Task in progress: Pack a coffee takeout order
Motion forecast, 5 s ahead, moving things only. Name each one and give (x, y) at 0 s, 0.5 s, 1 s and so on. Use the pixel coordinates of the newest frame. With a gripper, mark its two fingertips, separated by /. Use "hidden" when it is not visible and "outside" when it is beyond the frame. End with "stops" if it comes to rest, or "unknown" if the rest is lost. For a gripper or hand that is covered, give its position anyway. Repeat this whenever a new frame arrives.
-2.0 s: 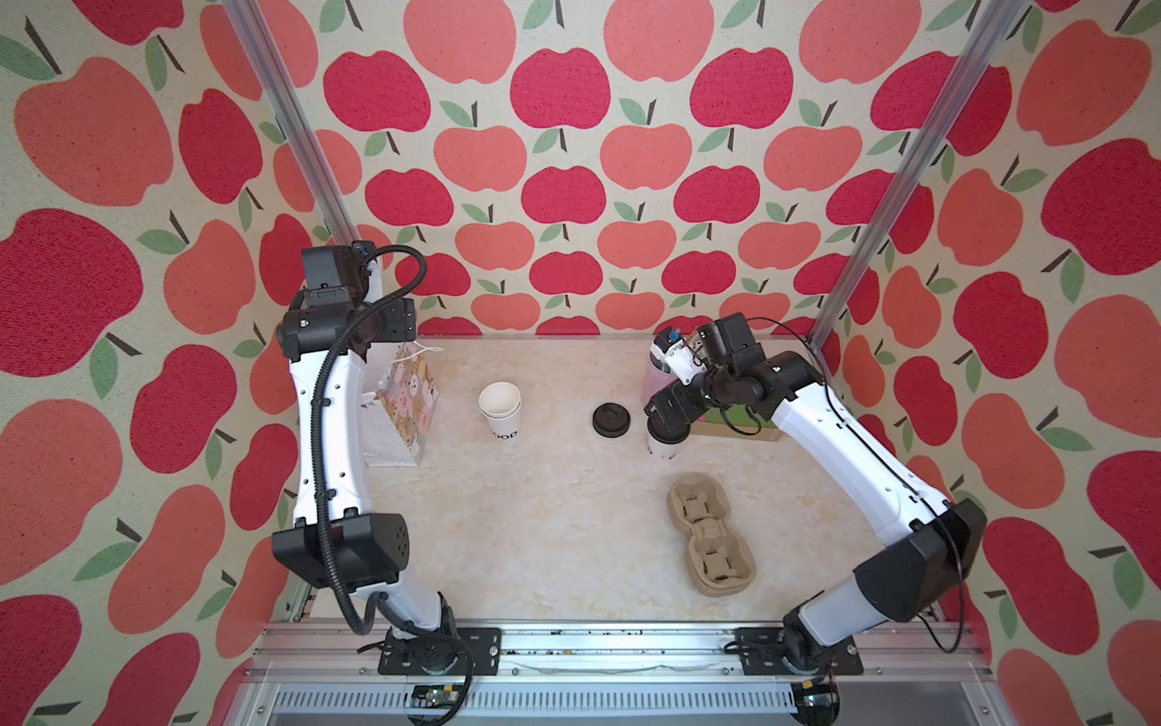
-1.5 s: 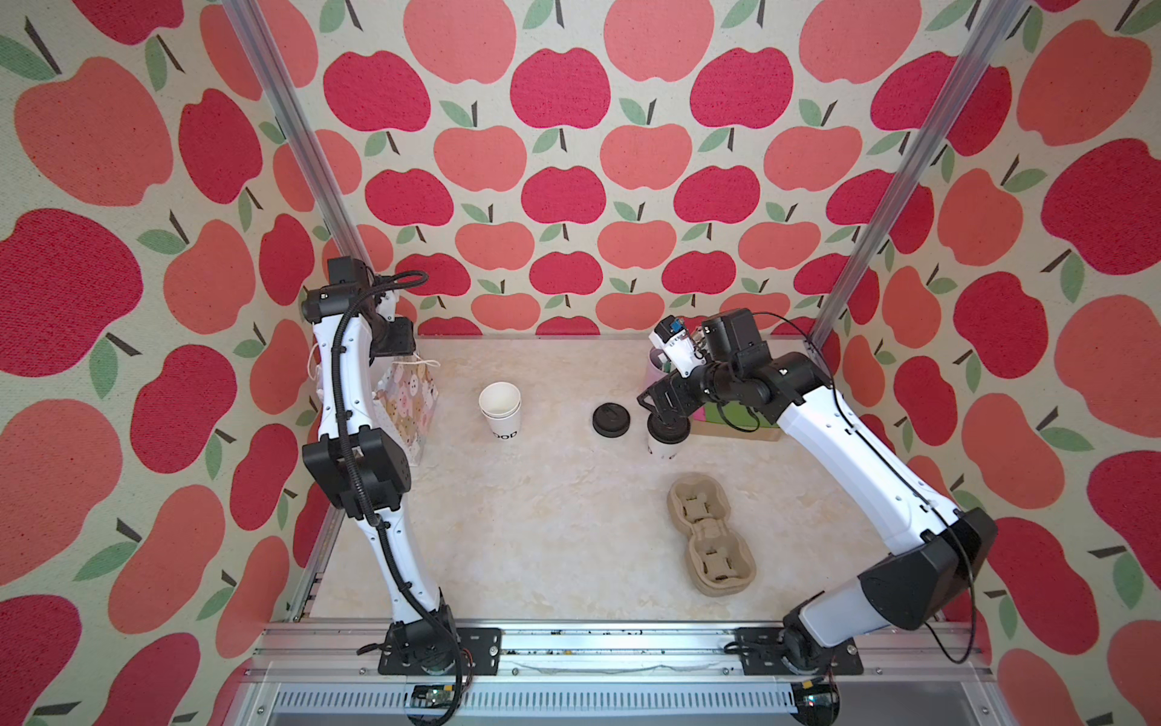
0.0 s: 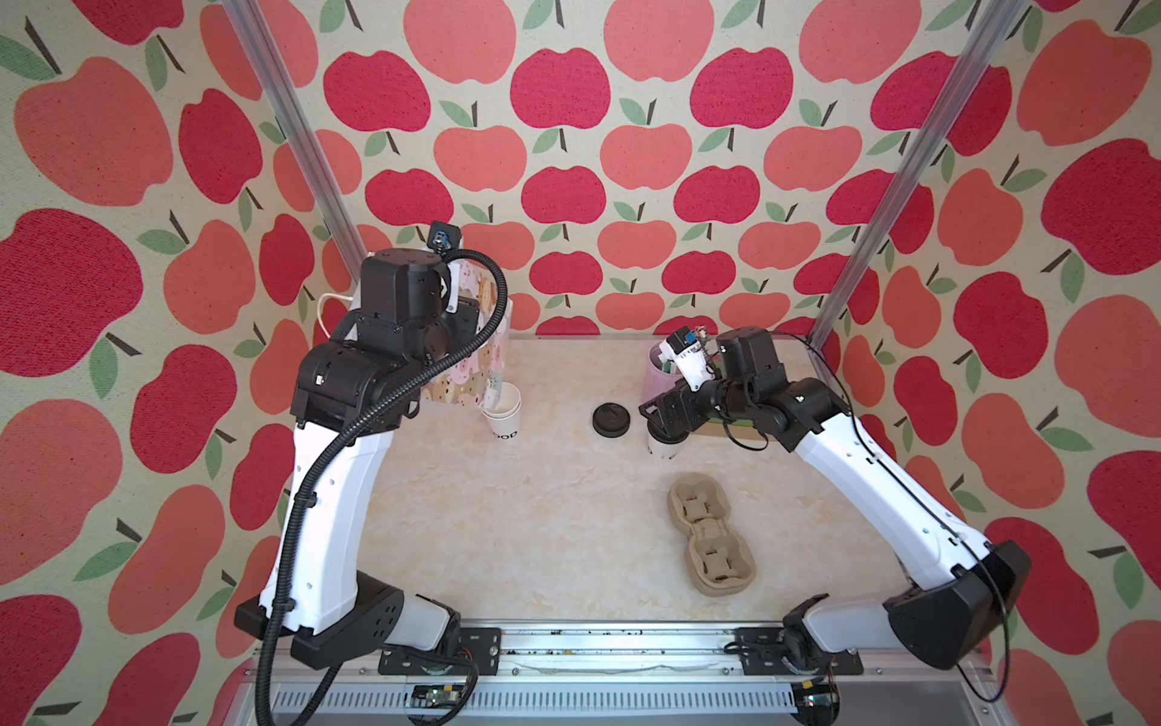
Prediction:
patterned paper gift bag: (435, 348) (501, 408) (519, 468) (531, 489) (533, 481) (519, 476) (513, 476) stops
robot's left gripper: (449, 300)/(451, 300) (521, 362)/(522, 362) (537, 416)/(539, 417) (556, 435)/(572, 439) (523, 401)/(558, 408) (462, 402)/(505, 407) (459, 403)/(493, 411) (465, 390)/(493, 400) (466, 372)/(494, 388) (474, 373)/(495, 389) (485, 383)/(486, 383)
robot's right gripper: (640, 410)/(676, 387) (621, 426)/(653, 407) (589, 450)/(619, 435) (575, 464)/(606, 452) (560, 444)/(590, 434) (539, 449)/(566, 439) (551, 452)/(579, 435) (578, 437)/(610, 412) (592, 445)/(624, 419) (605, 453)/(638, 426) (605, 454)/(639, 427)

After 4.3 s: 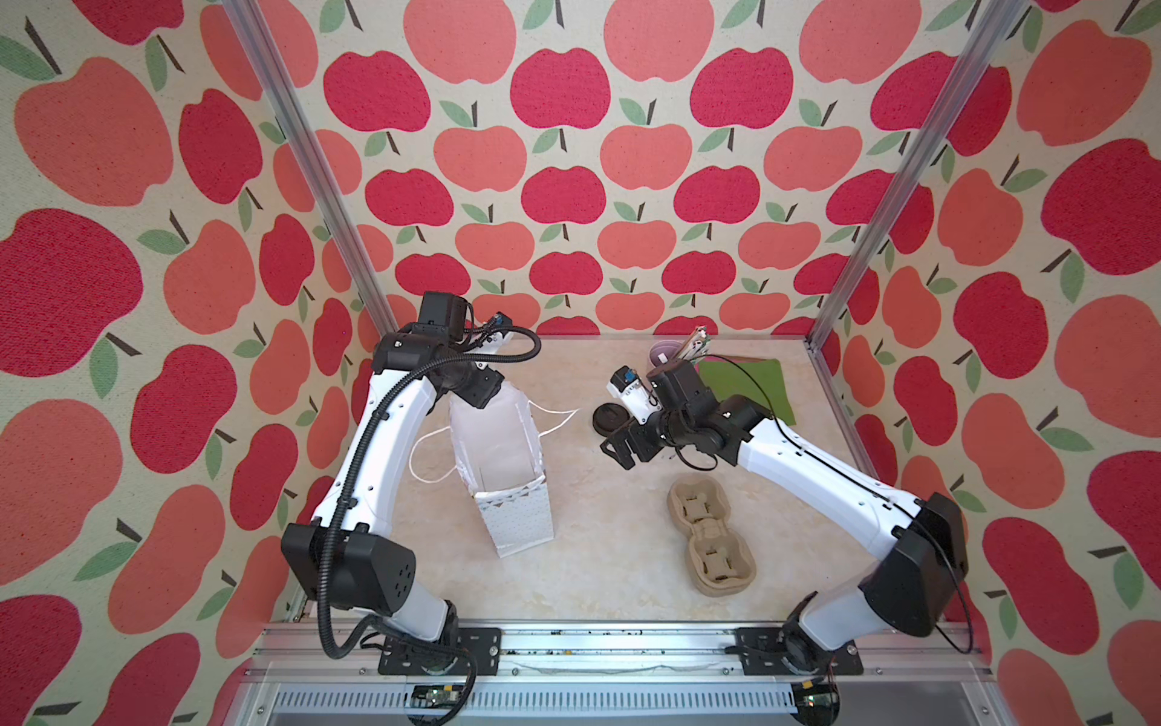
patterned paper gift bag: (501, 468) (507, 470) (513, 472) (519, 474) (520, 481) (522, 485) (524, 485) (535, 475) (556, 450) (559, 445) (550, 464)
robot's left gripper: (474, 373)/(498, 390) (480, 380)/(486, 384) (489, 389)/(490, 389) (498, 401)/(499, 402) (493, 407)/(495, 407) (472, 417)/(490, 417) (480, 425)/(481, 425) (498, 424)/(499, 424) (502, 423)/(509, 422) (500, 426)/(511, 425) (522, 423)/(523, 423)
robot's right gripper: (603, 448)/(636, 421) (605, 454)/(638, 427) (612, 452)/(645, 426) (625, 447)/(661, 422) (634, 450)/(669, 426) (639, 452)/(674, 428) (640, 453)/(676, 429) (664, 467)/(703, 444) (678, 472)/(719, 455) stops

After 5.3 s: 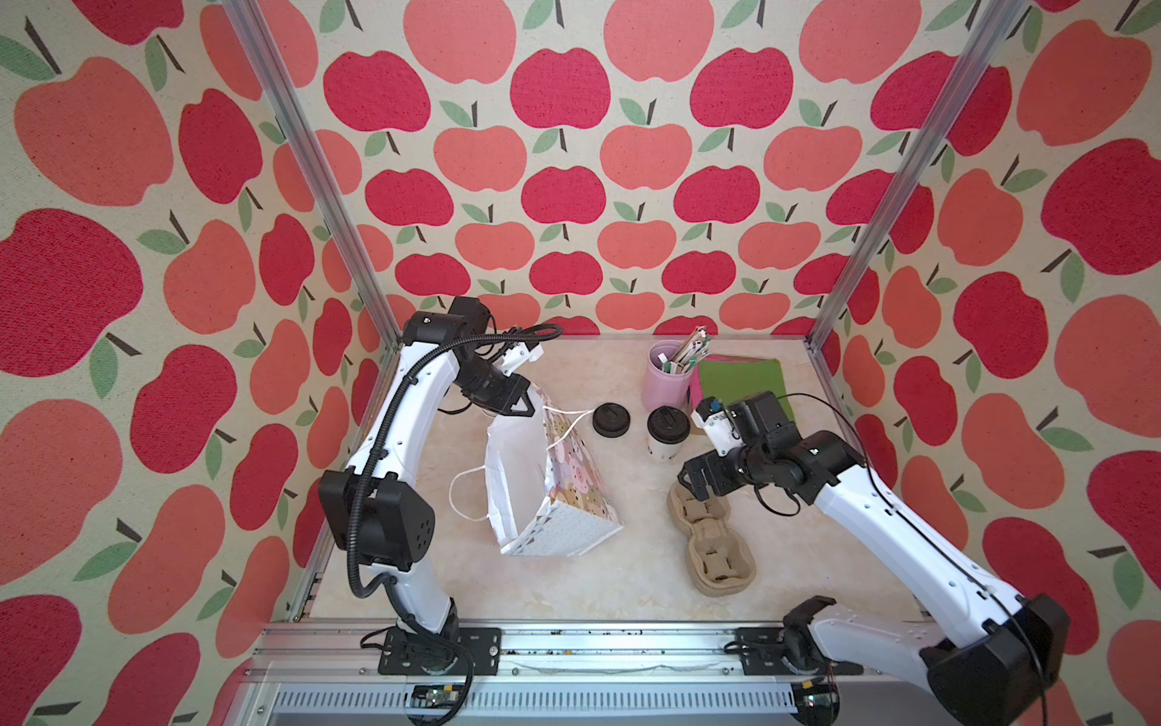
patterned paper gift bag: (544, 479) (573, 470) (588, 461) stops
brown pulp cup carrier: (711, 532) (711, 532) (711, 532) (711, 532) (711, 532) (711, 532) (711, 532) (711, 532) (711, 529) (715, 511) (715, 451)
robot's right gripper: (680, 479)/(721, 461) (679, 479)/(720, 462) (680, 480)/(720, 462) (684, 492)/(724, 471) (695, 514)/(731, 500) (698, 528)/(726, 520) (696, 532)/(717, 526) (700, 530)/(715, 528) (702, 530)/(716, 528) (706, 513)/(720, 510) (706, 454)/(720, 449)

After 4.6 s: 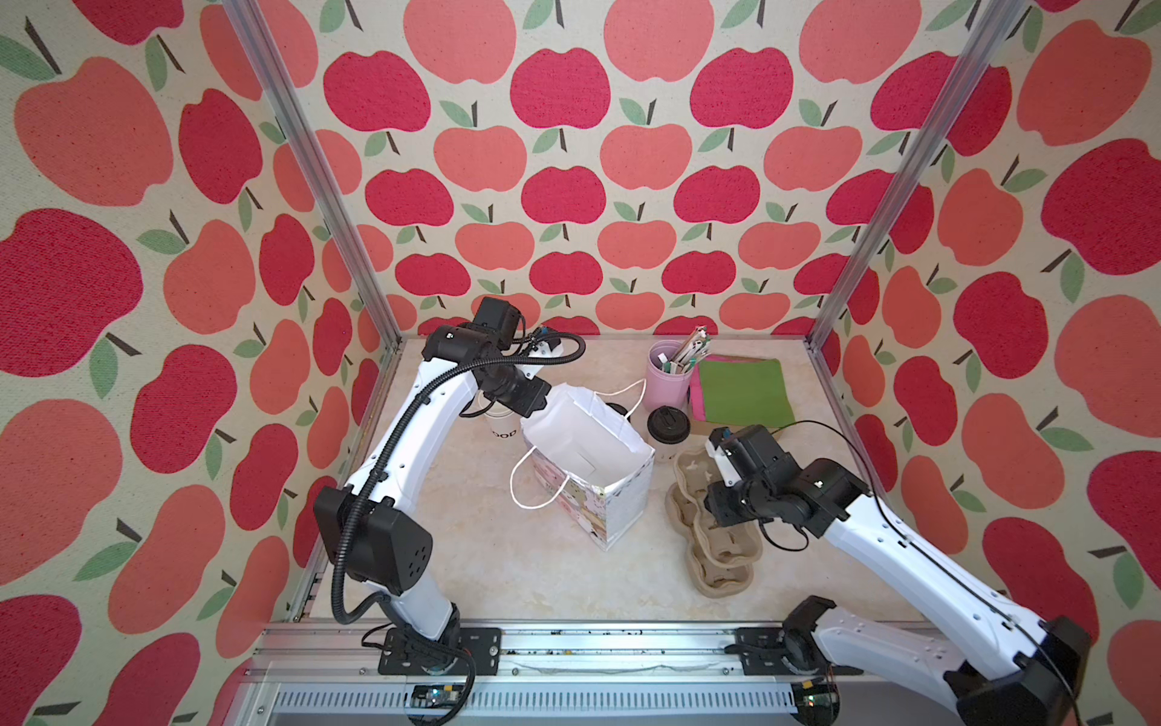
brown pulp cup carrier: (717, 506) (715, 437) (664, 392) (623, 379) (614, 378) (608, 380) (597, 384) (585, 388) (579, 395) (586, 413) (588, 427)
robot's right gripper: (706, 504)/(720, 501) (704, 439)/(718, 433) (656, 396)/(668, 388) (614, 384)/(625, 375) (607, 383)/(618, 375) (601, 383)/(612, 375) (591, 387)/(602, 379) (577, 393)/(587, 385) (572, 399)/(583, 392) (574, 413)/(585, 405) (582, 433)/(593, 423)

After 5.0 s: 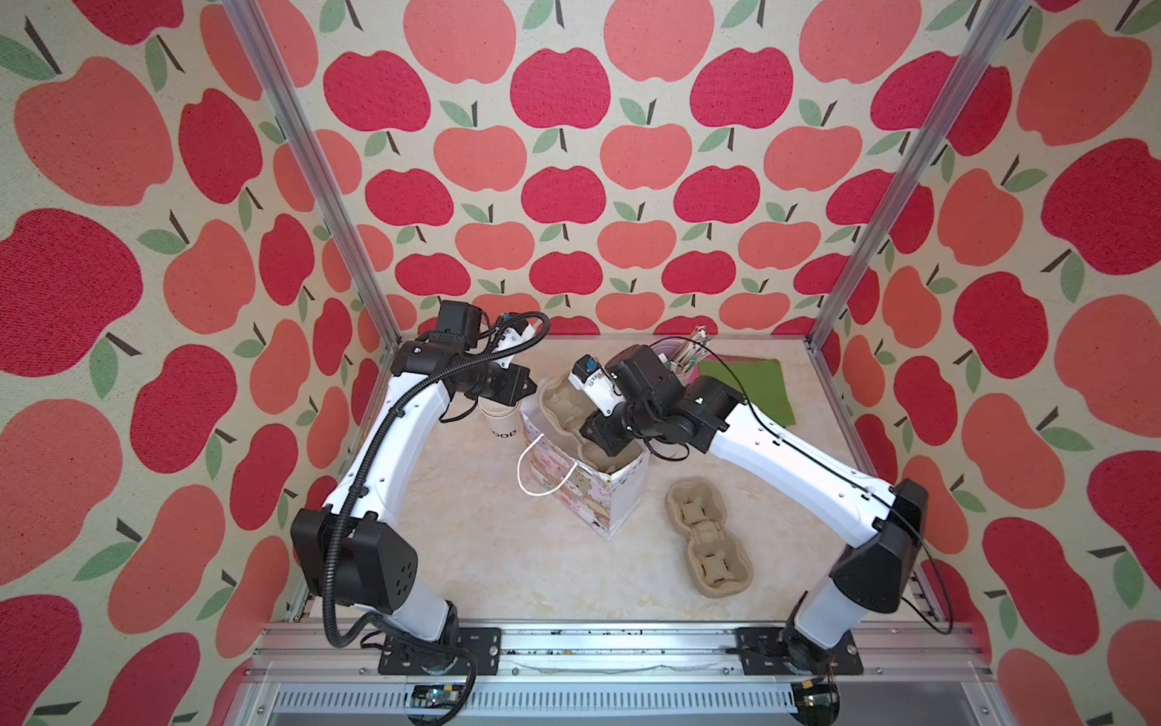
brown pulp cup carrier: (588, 427) (585, 439) (584, 449) (584, 460) hidden hidden hidden hidden hidden hidden hidden
robot's right gripper: (582, 433)/(593, 423) (581, 449)/(592, 441) (578, 460)/(588, 451) (578, 472)/(588, 464) (577, 486)/(587, 477) (578, 494)/(588, 486) (578, 496)/(588, 487) (576, 496)/(589, 485) (570, 485)/(588, 469) (564, 463)/(588, 442) (559, 430)/(592, 399)

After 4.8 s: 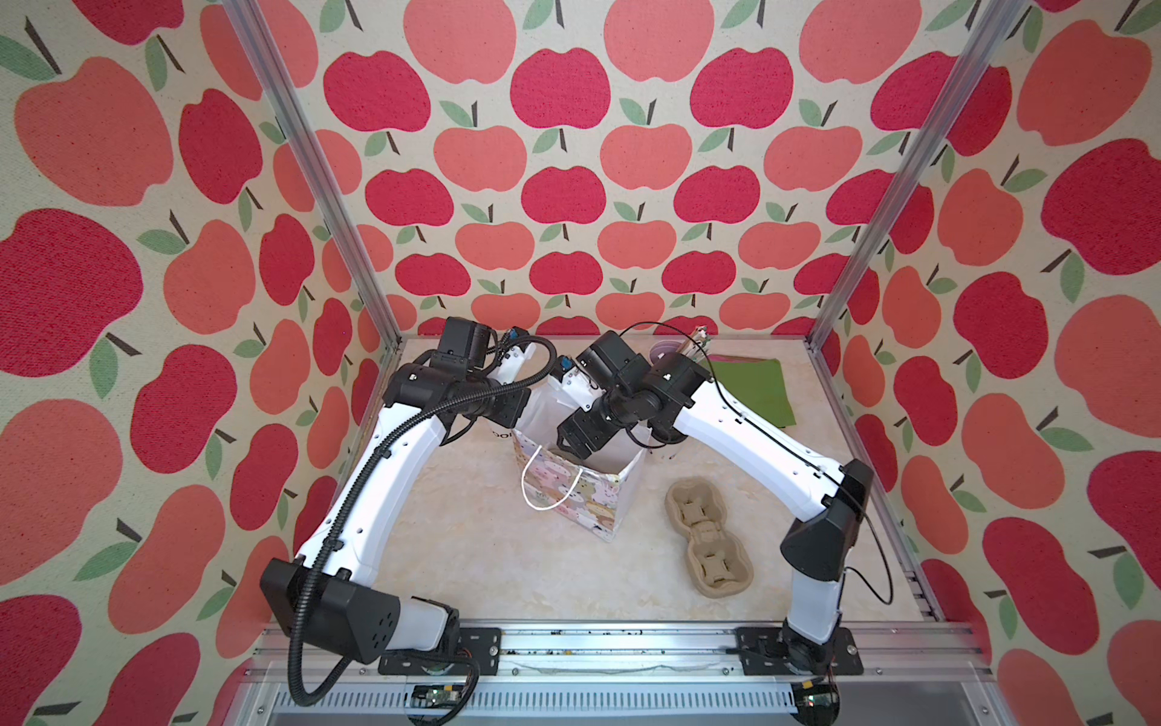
robot's left gripper: (525, 402)/(526, 402) (513, 409)/(514, 410) (499, 420)/(500, 420) stops
robot's right gripper: (560, 446)/(589, 419) (580, 406)/(618, 370) (653, 386)/(697, 363) (668, 410)/(710, 396) (651, 427)/(688, 411) (652, 429)/(685, 413) stops

